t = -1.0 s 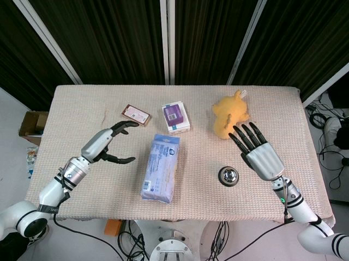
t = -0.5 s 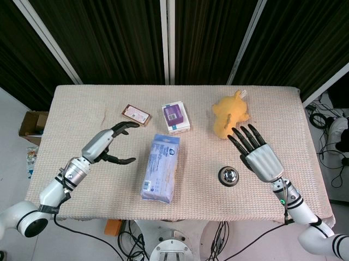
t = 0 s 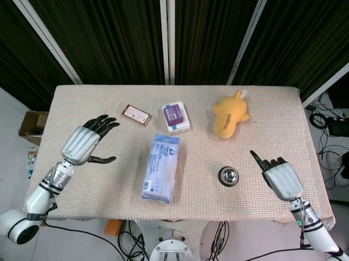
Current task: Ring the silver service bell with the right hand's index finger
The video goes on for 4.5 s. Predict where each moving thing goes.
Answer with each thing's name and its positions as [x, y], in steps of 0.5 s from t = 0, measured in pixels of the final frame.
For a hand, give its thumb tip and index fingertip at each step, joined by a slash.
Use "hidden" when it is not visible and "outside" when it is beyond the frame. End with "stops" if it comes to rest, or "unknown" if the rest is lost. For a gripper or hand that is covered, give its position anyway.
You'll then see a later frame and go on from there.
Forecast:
left robot hand: [116, 158]/[119, 124] [79, 175]/[68, 140] [72, 180]/[59, 144] [77, 181]/[65, 145] [79, 181]/[68, 145] [79, 182]/[68, 145] [80, 182]/[69, 145] [81, 183]/[69, 145] [82, 184]/[71, 146] [80, 192]/[68, 155]
right robot hand: [264, 172]/[251, 151] [264, 187]/[250, 167] [251, 190]/[235, 173] [249, 191]/[232, 174] [247, 189]/[231, 172] [247, 190]/[231, 172] [247, 187]/[231, 170] [247, 188]/[231, 171] [248, 189]/[232, 171] [283, 194]/[281, 166]

